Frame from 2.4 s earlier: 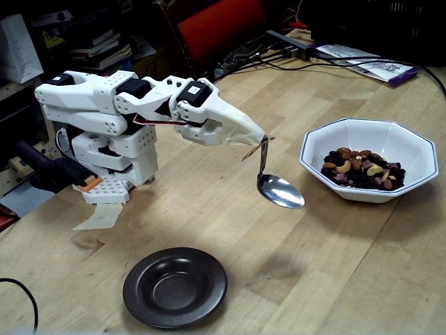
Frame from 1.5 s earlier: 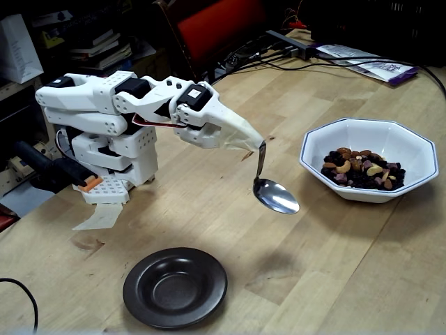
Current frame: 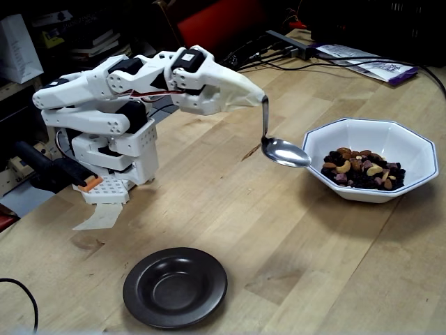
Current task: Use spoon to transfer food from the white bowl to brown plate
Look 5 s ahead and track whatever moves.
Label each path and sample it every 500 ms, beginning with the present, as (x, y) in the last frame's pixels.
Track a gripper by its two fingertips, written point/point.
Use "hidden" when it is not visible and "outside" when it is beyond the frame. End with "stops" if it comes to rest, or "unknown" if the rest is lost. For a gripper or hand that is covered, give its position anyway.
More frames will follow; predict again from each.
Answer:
bent metal spoon: (280, 143) (284, 128) (288, 113) (293, 105) (300, 122) (308, 139) (316, 154) (324, 158) (332, 162) (338, 164) (341, 165)
purple food cube: (341, 179) (341, 179) (341, 179) (341, 179) (341, 179) (341, 179) (342, 179) (346, 179) (350, 179) (353, 179) (355, 179)
dark dried berry: (351, 184) (351, 184) (351, 184) (351, 184) (351, 184) (351, 184) (351, 184) (354, 184) (357, 185) (359, 186) (362, 186)
gripper: (262, 85)/(261, 84) (262, 61)/(262, 61) (282, 59)/(282, 58) (299, 56)/(299, 55) (320, 51)/(320, 50) (329, 101)/(330, 100) (330, 107)/(331, 106) (332, 122)/(333, 121) (332, 131)/(333, 130) (347, 132)/(347, 131) (355, 123)/(356, 123)

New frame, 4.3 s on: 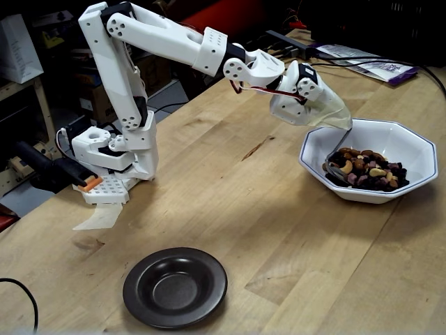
bent metal spoon: (337, 164) (340, 165) (348, 167) (354, 168) (362, 162) (374, 150) (385, 136) (377, 137) (367, 141) (324, 161) (270, 195)
purple food cube: (352, 179) (354, 179) (362, 179) (368, 179) (375, 172) (387, 159) (399, 144) (395, 146) (387, 151) (344, 171) (286, 210)
dark dried berry: (358, 186) (361, 186) (369, 186) (375, 186) (383, 179) (395, 166) (408, 149) (404, 152) (397, 157) (355, 179) (294, 221)
gripper: (342, 135)/(342, 134) (352, 127)/(353, 126) (361, 118)/(361, 117) (364, 126)/(365, 125) (375, 108)/(375, 107) (377, 103)/(378, 102) (383, 84)/(383, 83) (386, 88)/(387, 87) (356, 84)/(356, 83) (306, 97)/(306, 96) (258, 128)/(257, 127)

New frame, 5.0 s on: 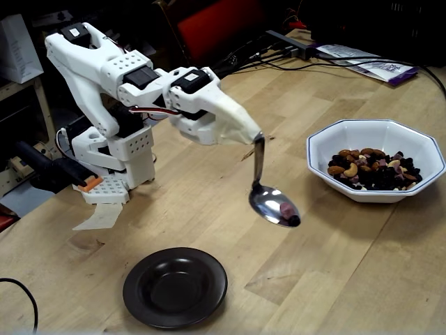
bent metal spoon: (270, 195) (233, 212) (209, 222) (205, 224) (201, 225) (201, 230) (206, 238) (198, 246) (186, 251) (187, 250) (195, 246)
purple food cube: (286, 210) (247, 229) (222, 241) (218, 242) (213, 244) (212, 248) (218, 256) (209, 263) (197, 269) (196, 271) (195, 278)
dark dried berry: (294, 221) (252, 240) (225, 252) (220, 254) (216, 255) (215, 259) (220, 266) (213, 274) (199, 281) (199, 282) (199, 287)
gripper: (258, 128)/(257, 127) (215, 146)/(215, 145) (196, 151)/(195, 150) (191, 161)/(191, 160) (192, 166)/(191, 165) (194, 181)/(194, 180) (195, 189)/(195, 188) (193, 189)/(192, 189) (167, 201)/(166, 200) stops

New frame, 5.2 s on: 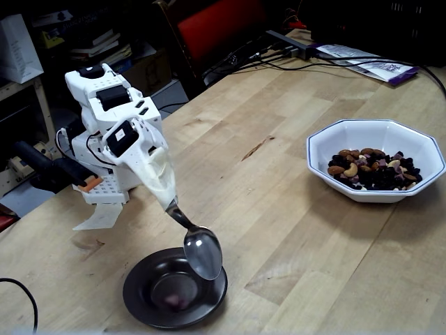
bent metal spoon: (198, 244) (176, 253) (164, 259) (203, 211) (243, 164) (256, 168) (269, 172) (282, 168) (275, 175) (269, 190) (266, 194)
purple food cube: (173, 301) (157, 285) stops
dark dried berry: (183, 306) (157, 297) stops
gripper: (167, 200)/(166, 199) (146, 206)/(145, 206) (160, 202)/(159, 201) (206, 150)/(205, 149) (241, 113)/(241, 112) (248, 83)/(248, 82) (257, 100)/(257, 99) (267, 112)/(267, 111) (256, 122)/(255, 121) (256, 147)/(256, 147) (256, 149)/(255, 149)

